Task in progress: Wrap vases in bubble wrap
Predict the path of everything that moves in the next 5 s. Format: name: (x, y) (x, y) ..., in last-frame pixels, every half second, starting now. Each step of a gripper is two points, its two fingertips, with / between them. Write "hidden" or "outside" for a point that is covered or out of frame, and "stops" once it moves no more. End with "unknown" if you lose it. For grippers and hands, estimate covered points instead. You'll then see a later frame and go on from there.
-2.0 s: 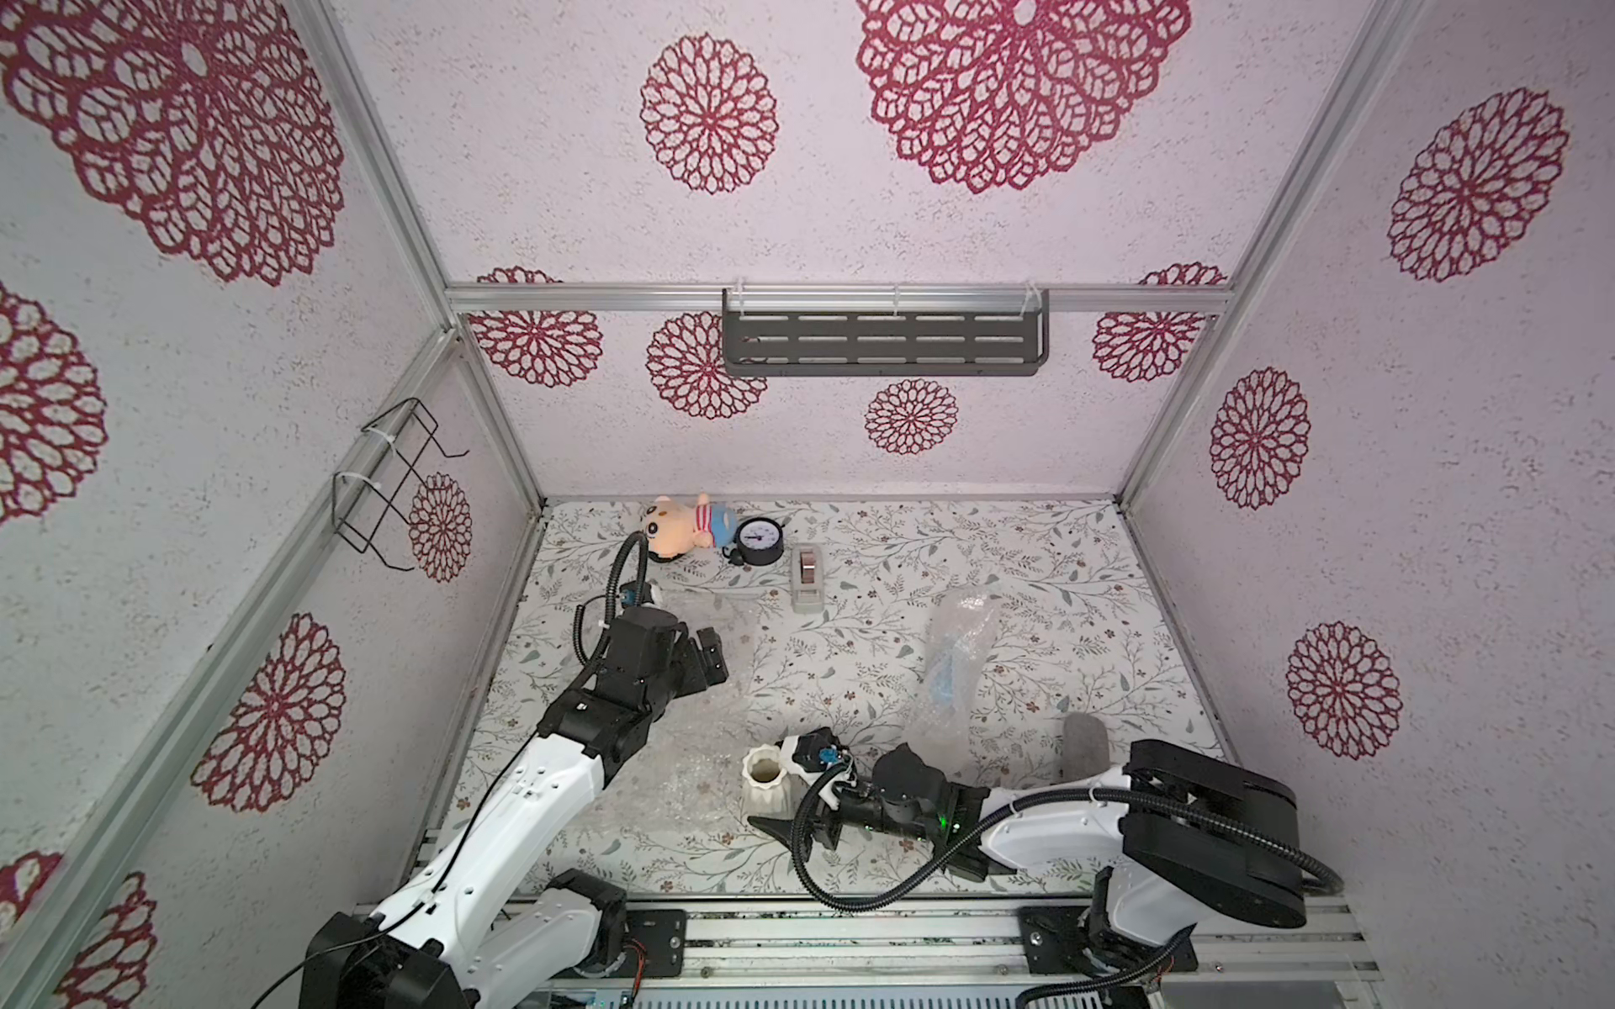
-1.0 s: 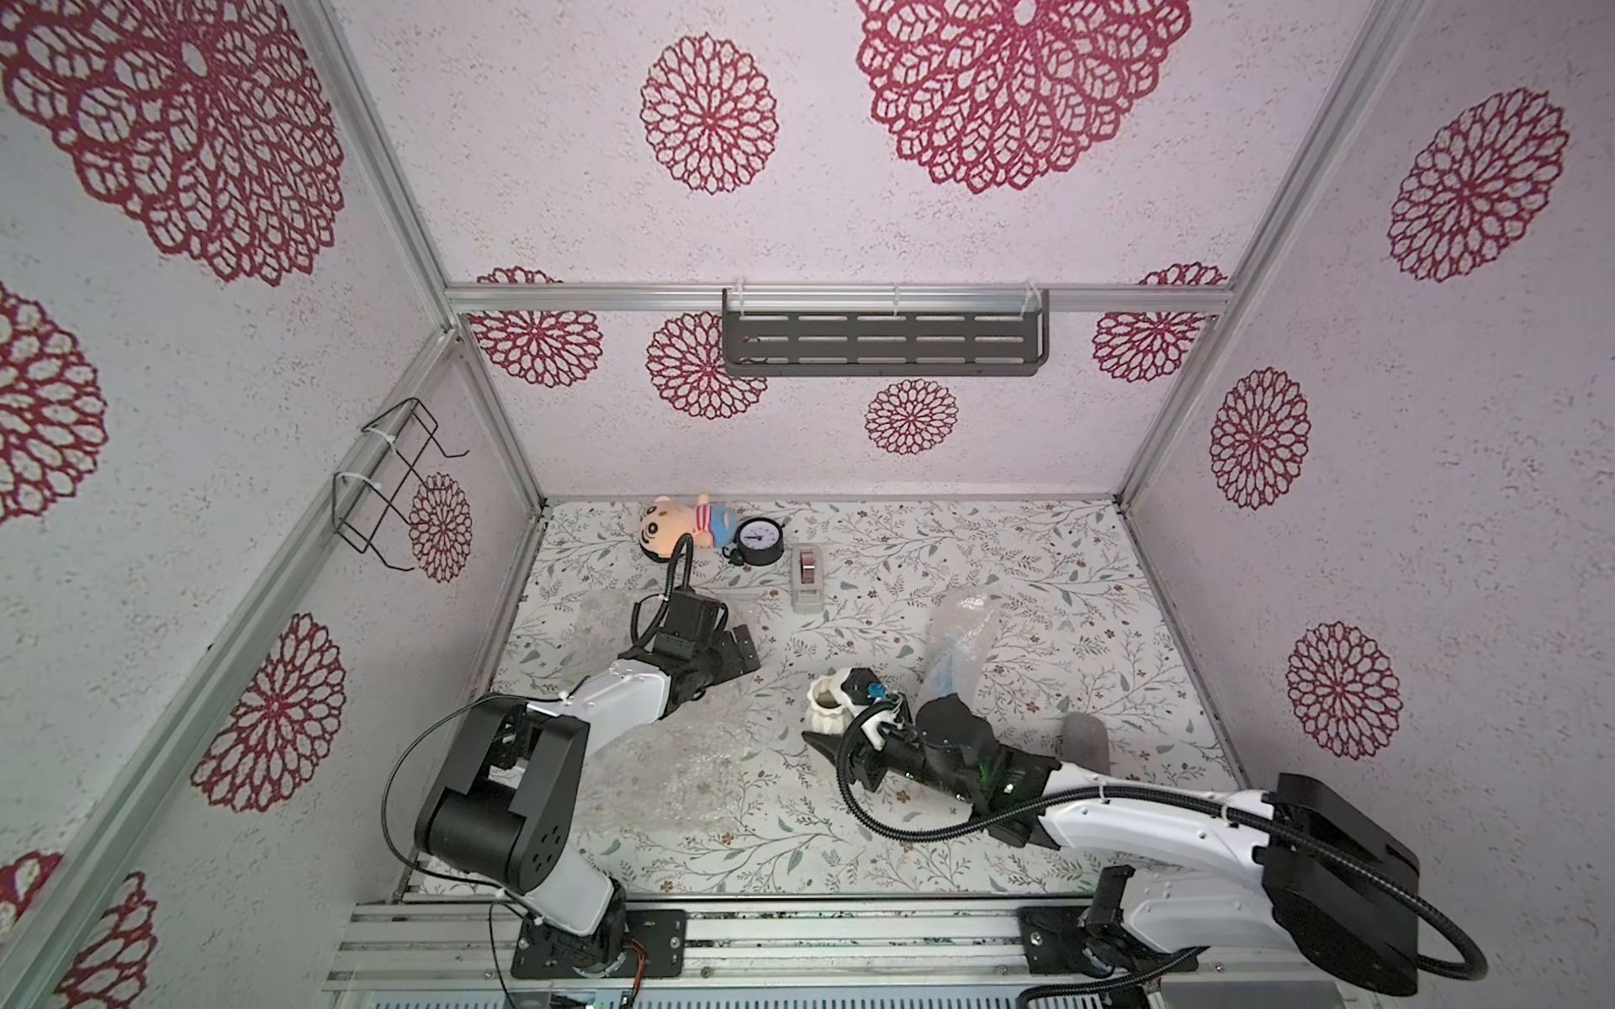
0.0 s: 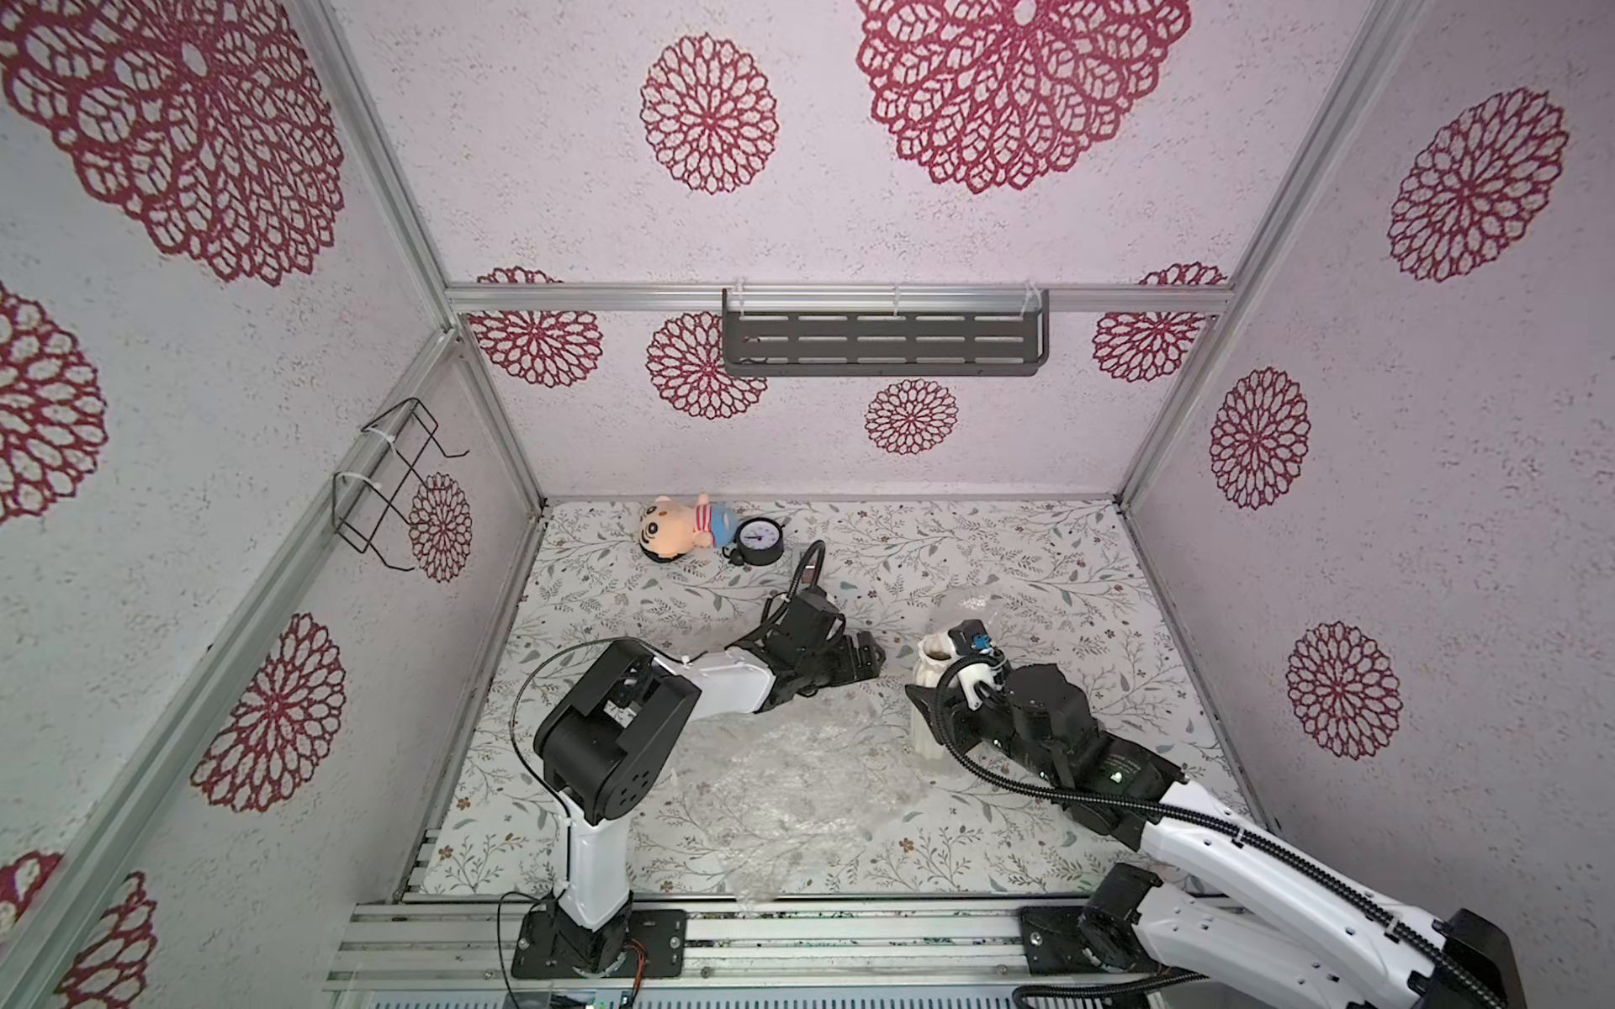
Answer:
white ribbed vase: (931, 699) (924, 699) (912, 697) (878, 696) (835, 725) (823, 716) (830, 711) (800, 732) (784, 741) (794, 740) (807, 731)
clear bubble wrap sheet: (805, 777) (792, 772) (776, 761) (748, 748) stops
robot's left gripper: (831, 667)/(881, 653) (786, 649)/(836, 632) (710, 668)/(758, 640) (610, 688)/(653, 644) (713, 679)/(767, 663) (797, 730)/(844, 748) (809, 737)/(842, 754) (770, 770)/(806, 779) (757, 782)/(793, 787) (764, 790)/(800, 793) (794, 753)/(827, 752)
robot's right gripper: (909, 688)/(942, 667) (897, 692)/(929, 669) (893, 692)/(924, 669) (853, 674)/(884, 661) (822, 697)/(851, 698) (821, 685)/(848, 691) (832, 684)/(862, 691) (850, 738)/(881, 751) (855, 762)/(874, 771) (864, 733)/(865, 733) (856, 691)/(873, 697)

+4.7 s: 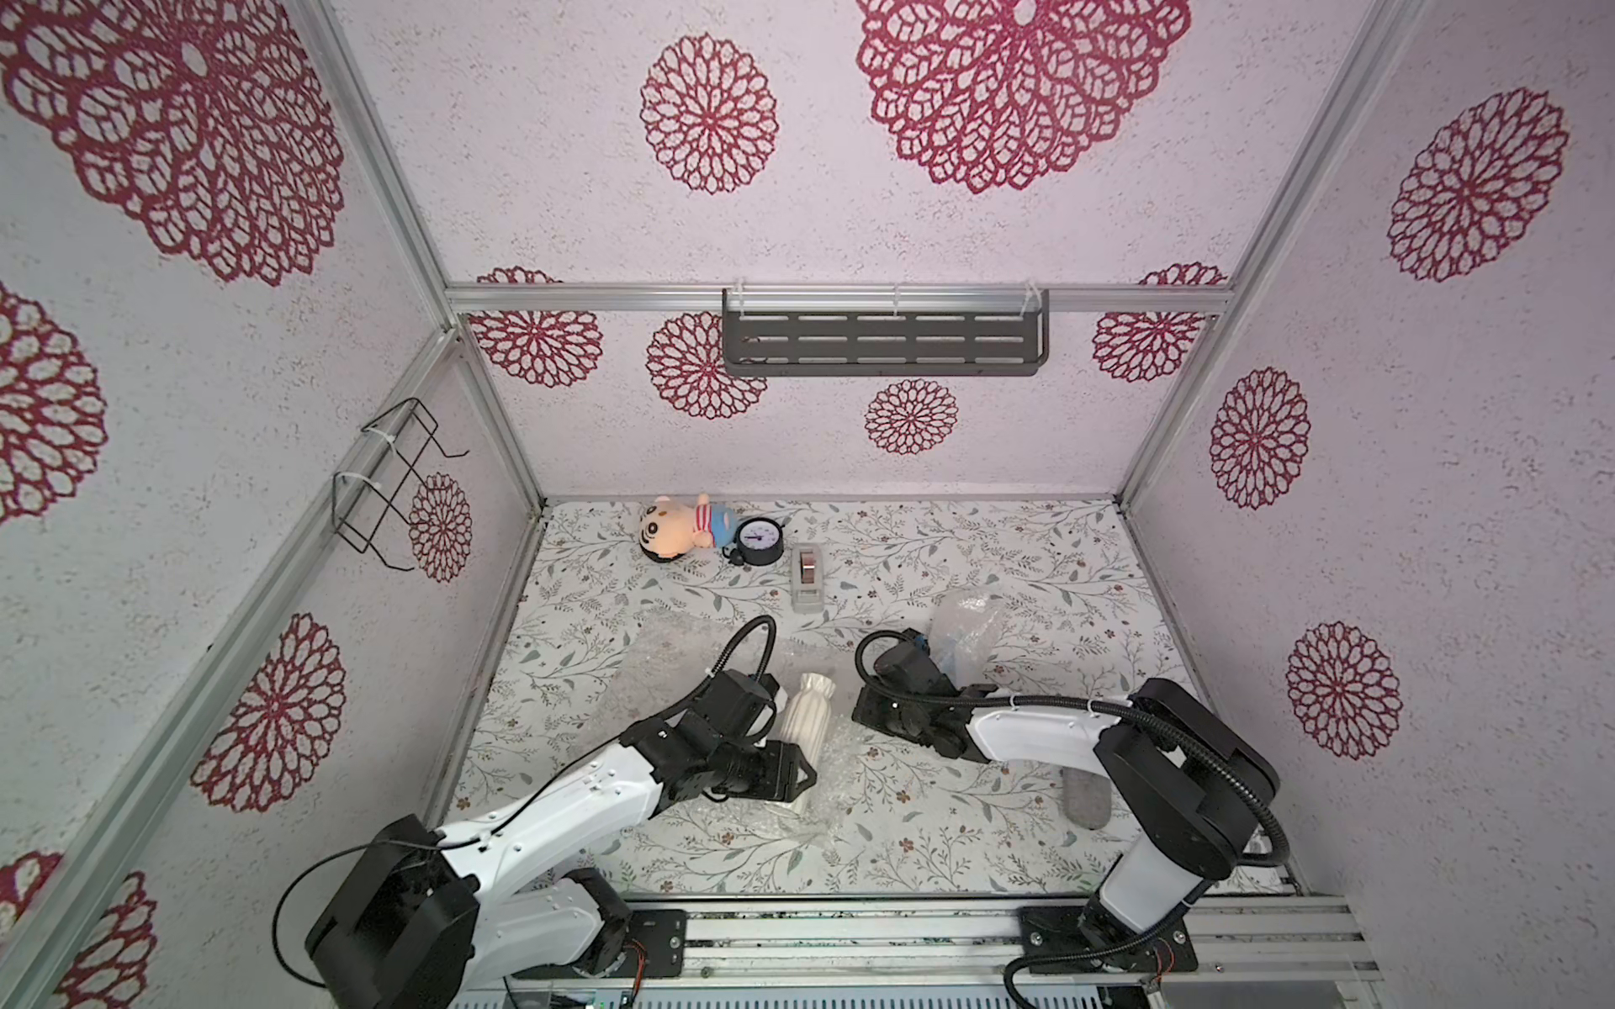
white ribbed vase: (802, 737) (811, 727) (818, 720) (820, 726) (822, 726) (814, 724) (797, 715) (785, 719) (775, 723) stops
clear bubble wrap sheet: (742, 747) (739, 737) (737, 729) (737, 729) (737, 729) (735, 729) (723, 744) (713, 755) stops
robot's left gripper: (778, 777)/(812, 779) (795, 747)/(828, 743) (801, 755)/(833, 752) (807, 758)/(839, 755) (802, 749)/(846, 746) (789, 735)/(819, 727) (780, 733)/(798, 726) (754, 742)/(772, 730) (724, 684)/(741, 667) (740, 666)/(752, 655) (742, 669)/(743, 668)
robot's right gripper: (861, 704)/(862, 705) (855, 707)/(875, 713) (848, 713)/(873, 721) (849, 712)/(865, 717) (853, 713)/(854, 714) (842, 700)/(844, 701) (802, 678)/(804, 679) (772, 686)/(774, 687) (756, 692)/(758, 692) stops

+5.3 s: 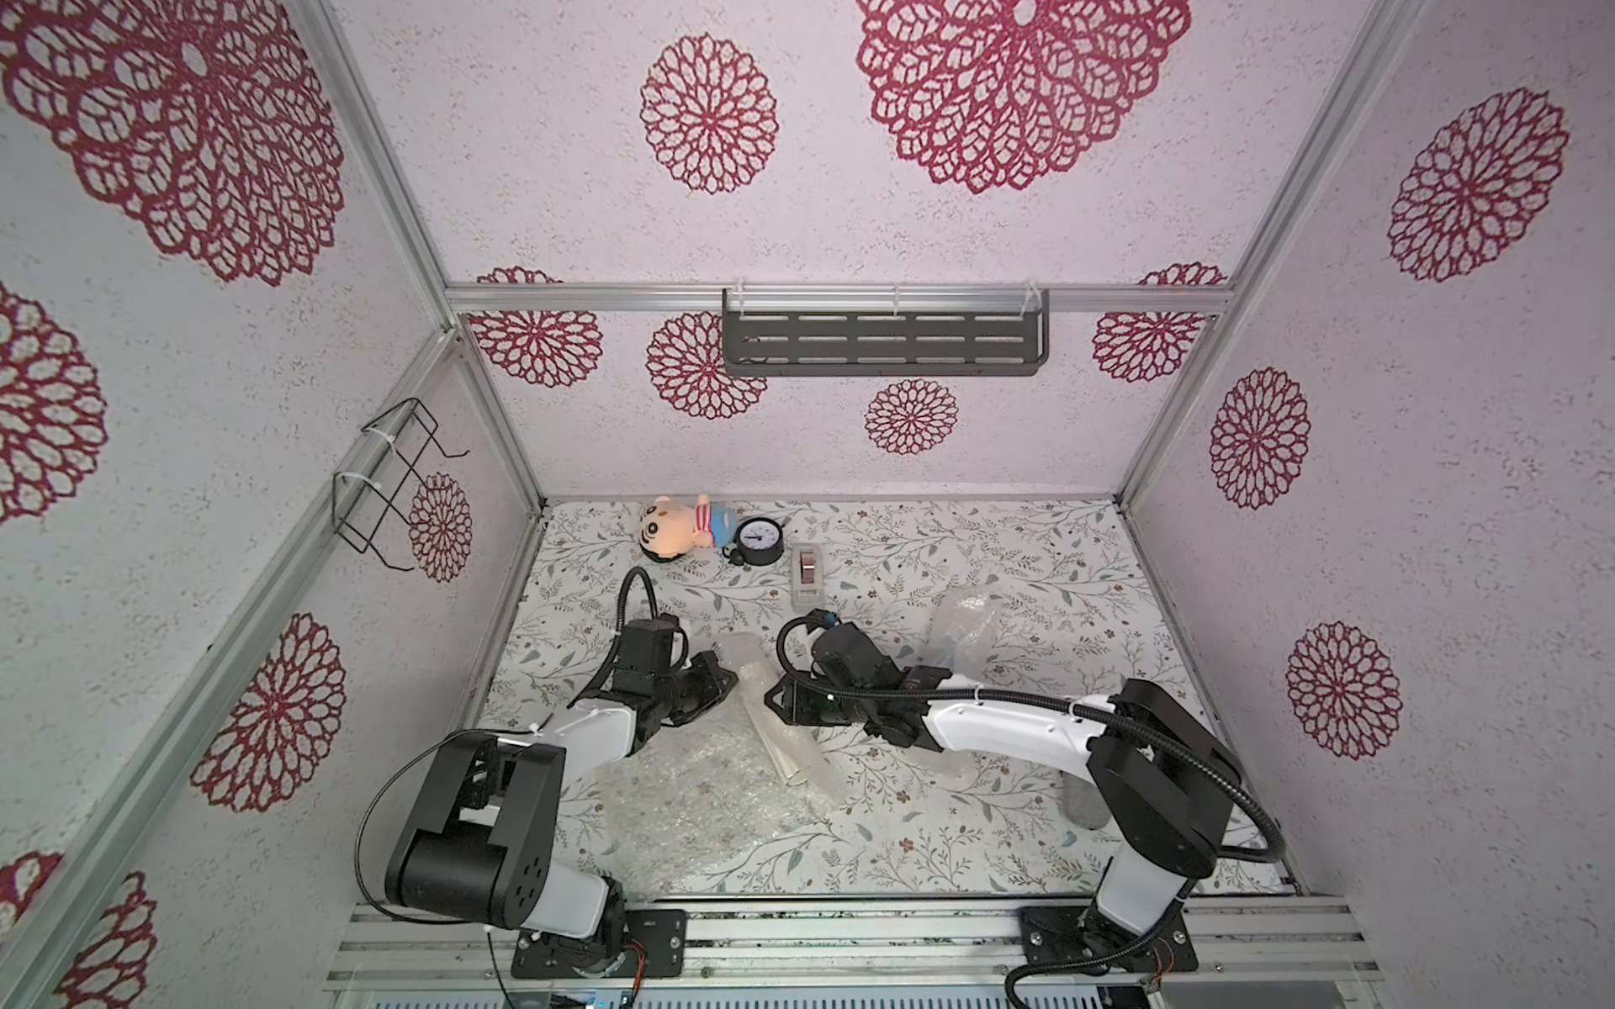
clear bubble wrap sheet: (707, 762) (706, 762) (702, 762) (702, 762) (711, 762) (737, 753) (755, 744) stops
robot's left gripper: (734, 680)/(735, 679) (727, 690)/(728, 689) (721, 695)/(723, 694) (709, 688)/(720, 680) (728, 690)/(741, 682) (731, 701)/(746, 692) (795, 689)/(801, 686) (782, 715)/(786, 713) (779, 716)/(783, 714) (784, 698)/(812, 682) (779, 702)/(808, 689)
robot's right gripper: (767, 698)/(783, 700) (775, 734)/(808, 734) (748, 751)/(783, 746) (752, 747)/(785, 739) (760, 742)/(793, 733) (795, 736)/(831, 724) (808, 733)/(848, 720) stops

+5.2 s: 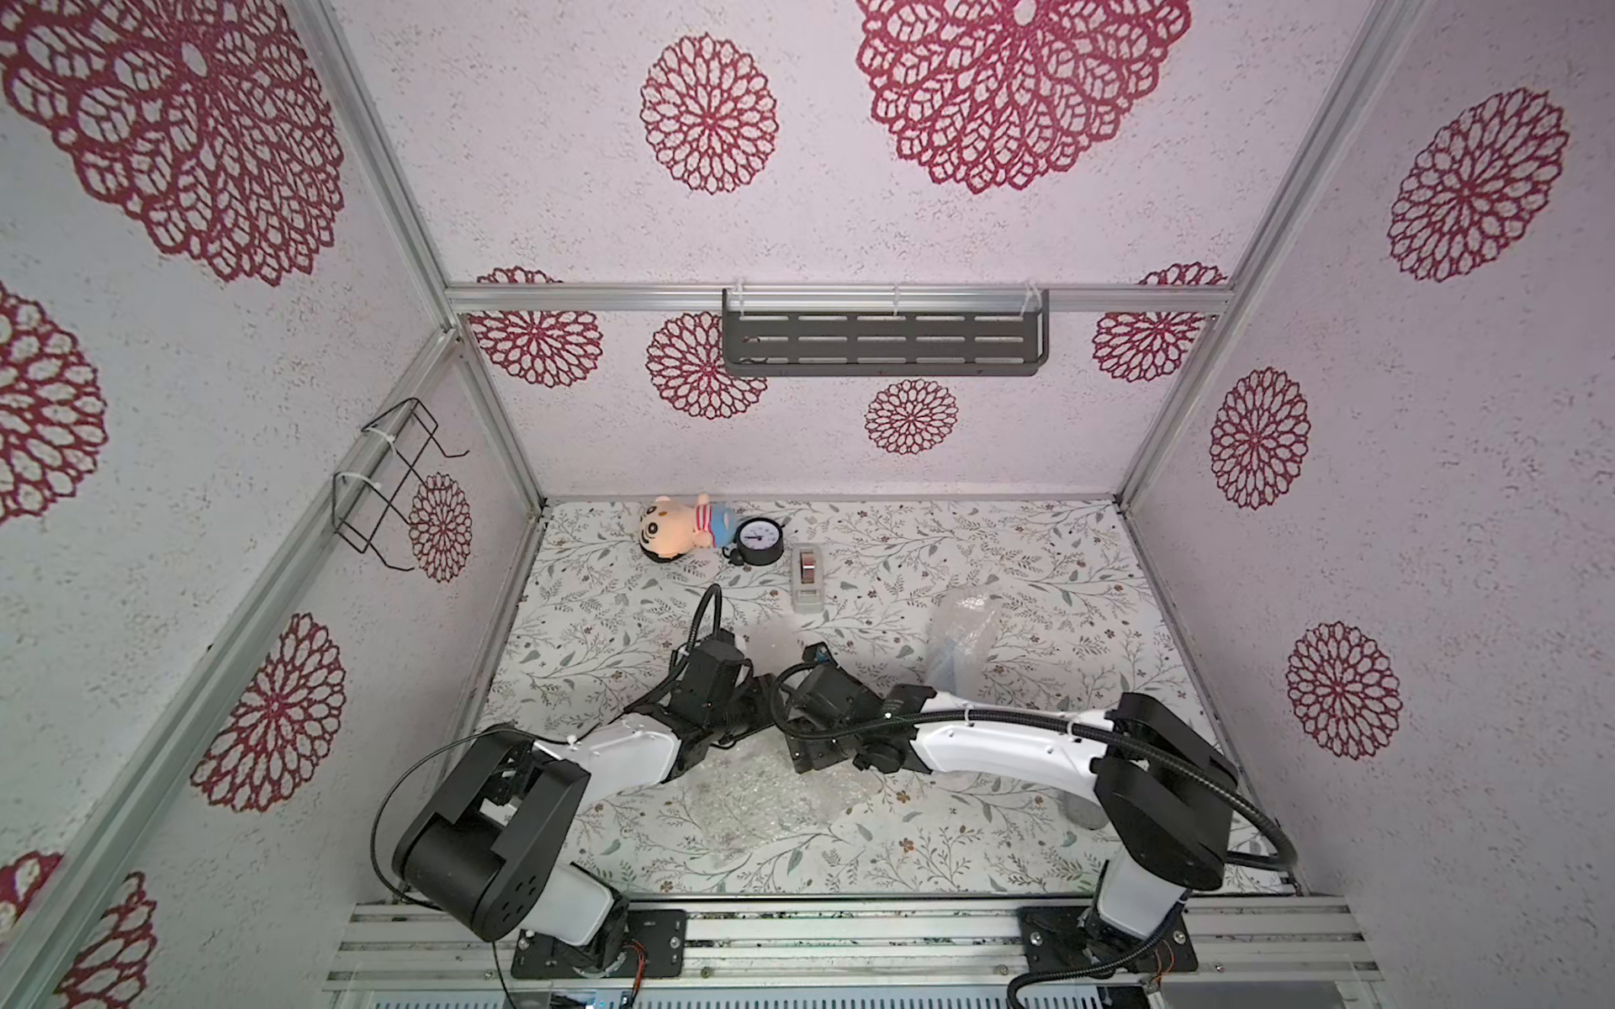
white ribbed vase: (795, 711) (790, 711) (786, 713) (785, 714) (766, 719) (758, 723) (757, 724) (757, 724) (769, 724) stops
robot's left gripper: (764, 709)/(792, 696) (744, 721)/(771, 708) (739, 707)/(764, 693) (759, 710)/(787, 697) (707, 740)/(735, 727) (696, 737)/(724, 720) (682, 767)/(705, 748) (704, 752)/(712, 746) (764, 714)/(766, 713) (776, 712)/(792, 708) (772, 713)/(789, 709)
robot's right gripper: (793, 739)/(848, 719) (810, 730)/(850, 720) (791, 734)/(819, 726) (787, 733)/(817, 724) (783, 726)/(817, 717) (774, 733)/(804, 725) (772, 732)/(801, 724) (772, 731)/(800, 724) (791, 739)/(819, 732) (802, 745)/(833, 738) (800, 674)/(828, 672)

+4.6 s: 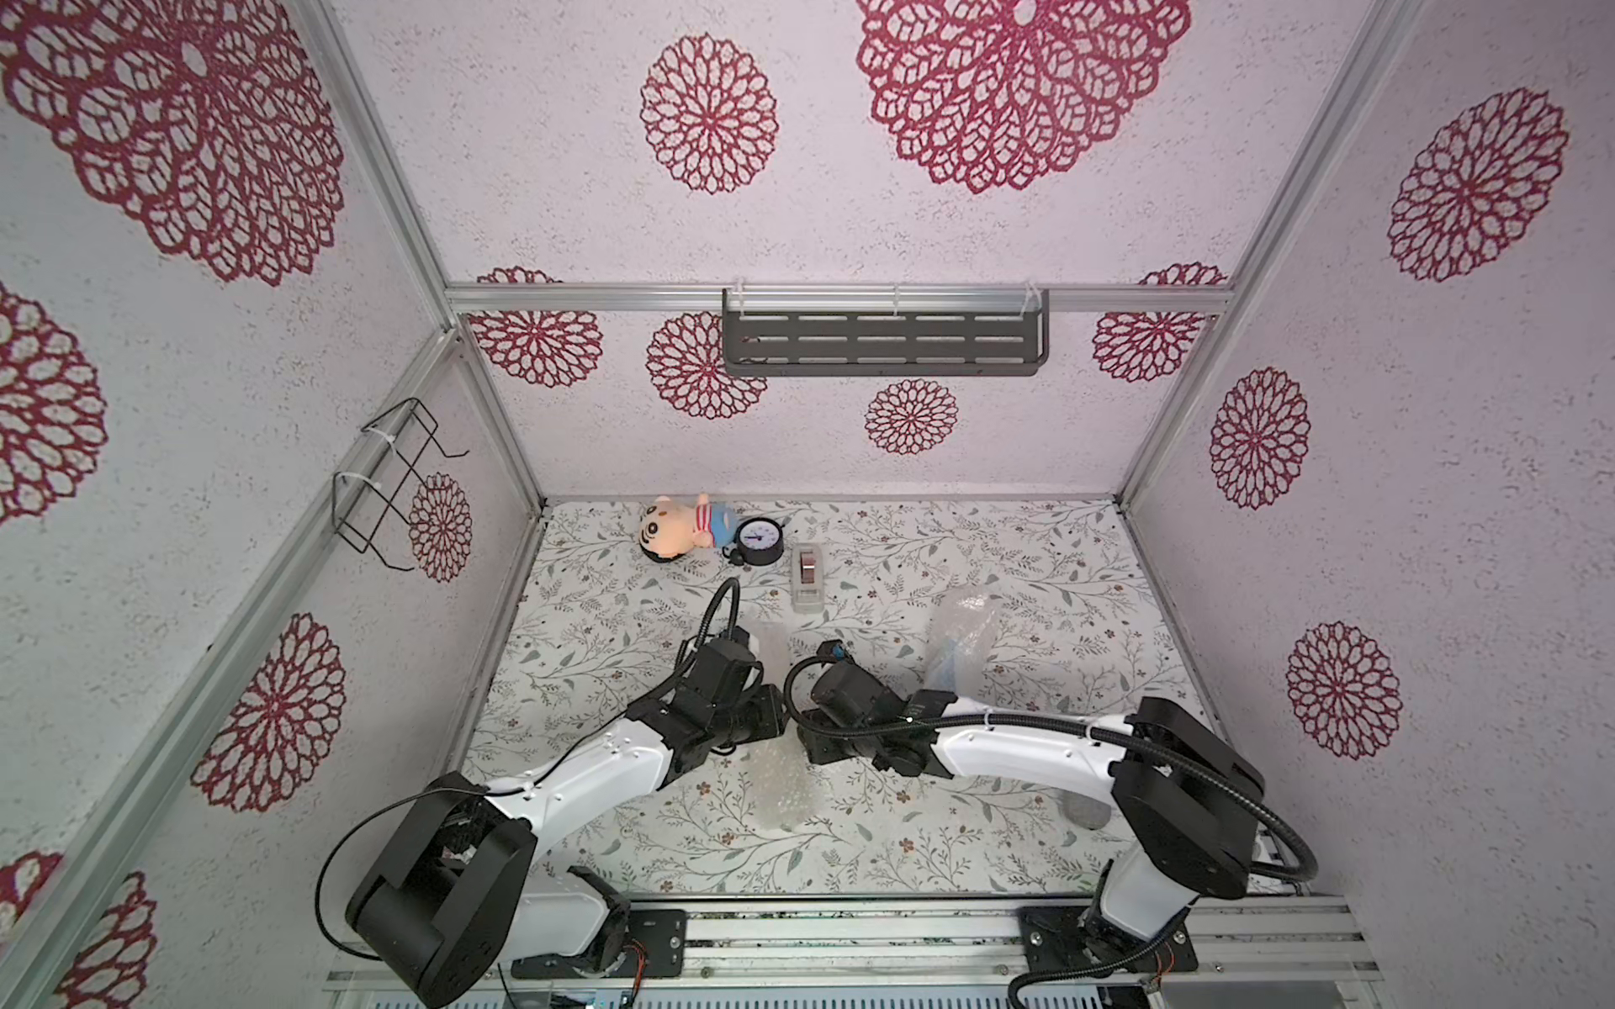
robot's left gripper: (774, 712)/(791, 708) (771, 714)/(787, 709) (766, 716)/(782, 712) (762, 717)/(777, 712) (761, 717)/(776, 713) (736, 732)/(765, 720) (735, 747)/(783, 718) (749, 740)/(793, 716) (738, 743)/(780, 721) (741, 743)/(783, 720) (721, 718)/(766, 687)
robot's right gripper: (801, 731)/(833, 724) (785, 663)/(811, 660) (772, 668)/(793, 664) (767, 666)/(791, 661) (762, 664)/(778, 660) (766, 665)/(776, 663) (765, 665)/(775, 663) (765, 666)/(779, 663) (791, 710)/(812, 706) (796, 744)/(807, 742) (784, 749)/(793, 747)

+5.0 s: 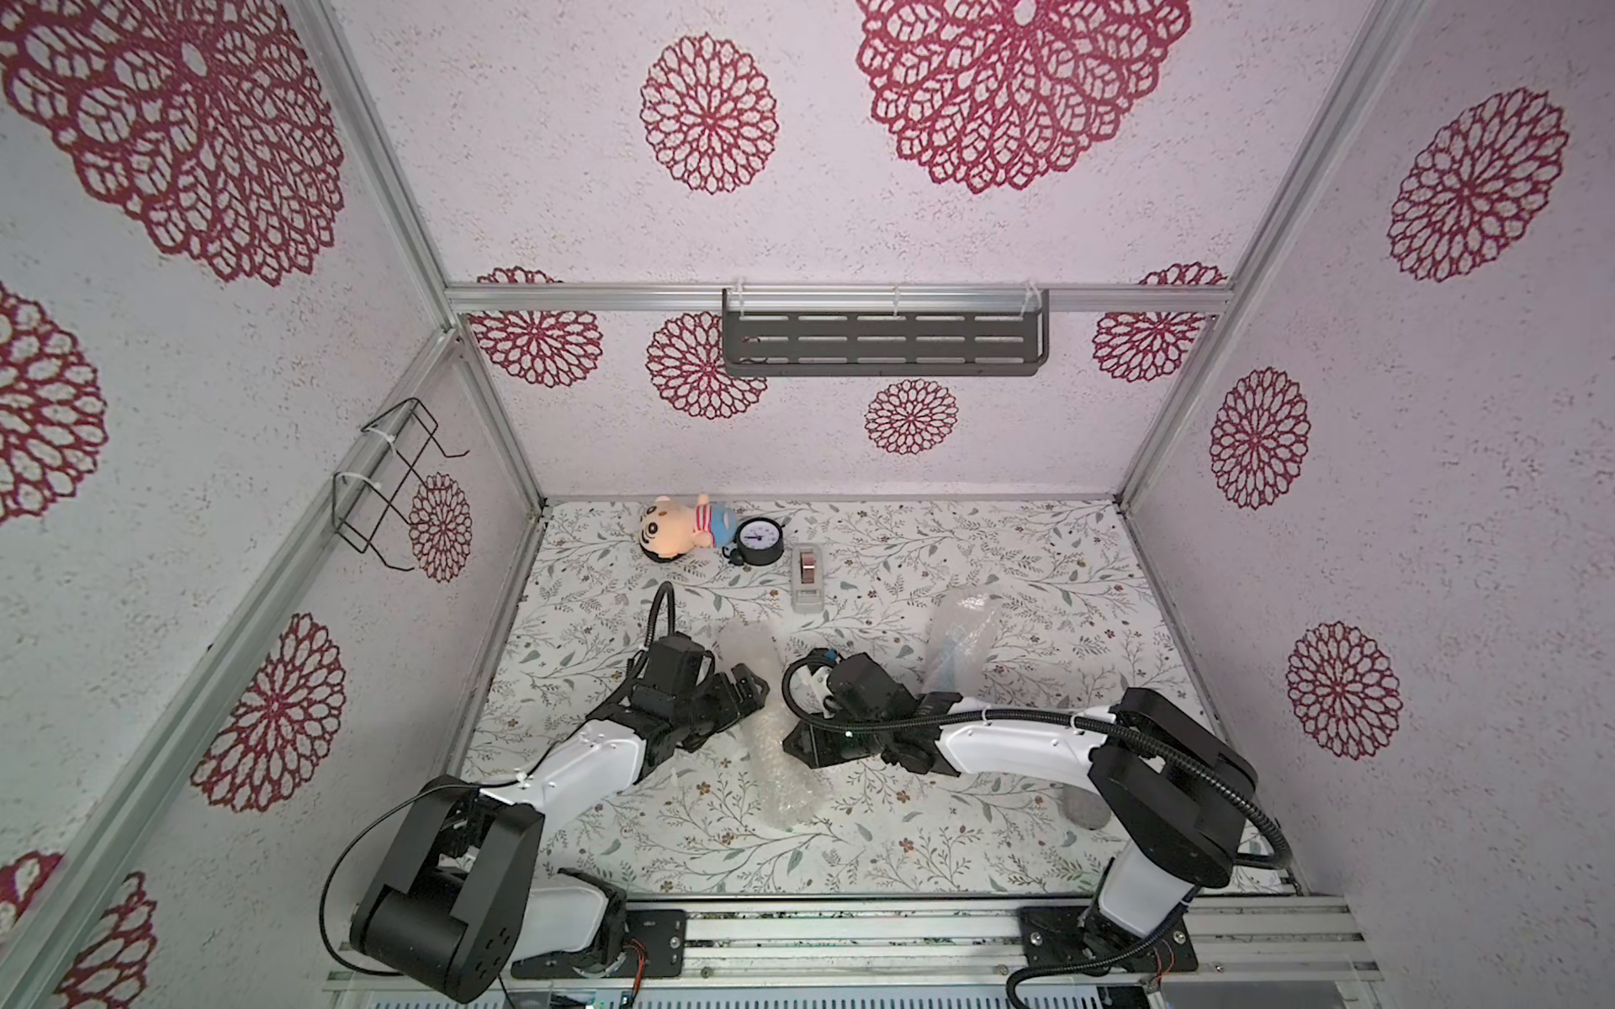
robot's left gripper: (721, 718)/(766, 687) (736, 698)/(778, 675) (748, 702)/(782, 688) (755, 702)/(784, 692) (759, 701)/(789, 694) (766, 699)/(794, 693) (767, 699)/(795, 694) (765, 701)/(798, 696) (754, 721)/(793, 709) (759, 743)/(792, 731) (760, 741)/(790, 732)
robot's right gripper: (784, 749)/(793, 747) (776, 750)/(785, 748) (777, 747)/(790, 744) (796, 671)/(817, 668) (790, 606)/(804, 608) (774, 628)/(782, 629) (767, 627)/(771, 627) (779, 651)/(781, 651) (785, 654)/(787, 654) (784, 654)/(787, 654) (795, 601)/(810, 603)

